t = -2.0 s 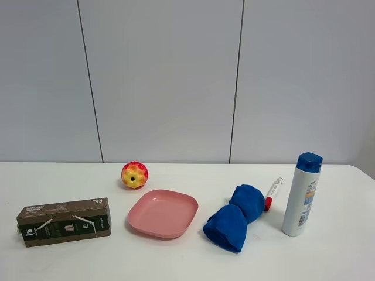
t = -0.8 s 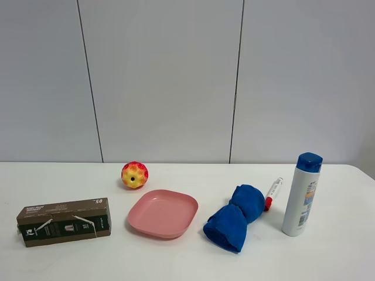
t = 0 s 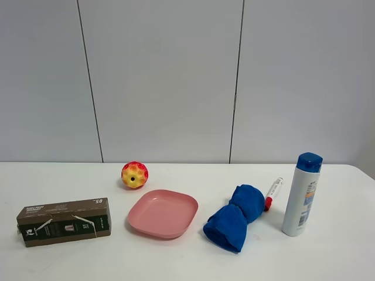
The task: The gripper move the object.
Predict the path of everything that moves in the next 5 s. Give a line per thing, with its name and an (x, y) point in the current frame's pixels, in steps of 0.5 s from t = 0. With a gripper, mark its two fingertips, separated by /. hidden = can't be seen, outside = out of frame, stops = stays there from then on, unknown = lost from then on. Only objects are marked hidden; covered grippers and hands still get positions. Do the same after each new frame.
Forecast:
black robot gripper: outside outside outside outside (330, 203)/(374, 174) (317, 201)/(362, 173) (300, 198)/(344, 172) (289, 200)/(332, 175) (281, 200)/(324, 176) (274, 201)/(318, 178) (272, 210)/(315, 187)

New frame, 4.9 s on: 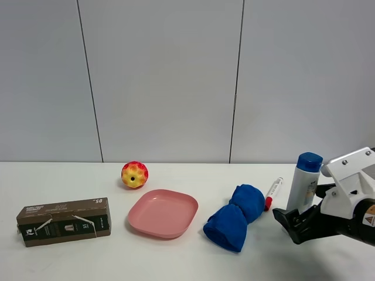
white shampoo bottle with blue cap: (302, 194) (302, 194) (302, 194) (301, 194) (295, 195) (288, 179) (287, 93) (222, 61) (152, 82) (84, 104) (85, 129)
black robot gripper: (273, 211)/(315, 188) (268, 205)/(311, 182) (266, 200)/(309, 178) (270, 196)/(304, 180) (269, 195)/(299, 181) (262, 179)/(291, 166) (254, 97)/(286, 87) (191, 70)/(215, 61) (119, 91)/(137, 78) (51, 112)/(63, 97) (53, 140)/(65, 124)

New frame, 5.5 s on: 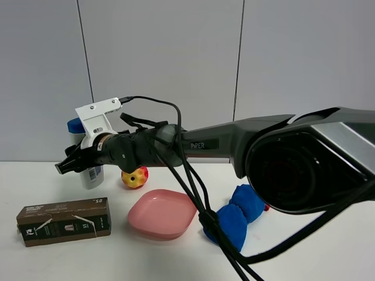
white shampoo bottle with blue cap: (86, 153) (92, 154) (93, 160) (94, 162) stops
black robot gripper: (56, 167)/(66, 151) (64, 169)/(73, 153) (66, 174)/(74, 158) (66, 176)/(74, 159) (65, 175)/(71, 160) outside outside outside outside outside outside

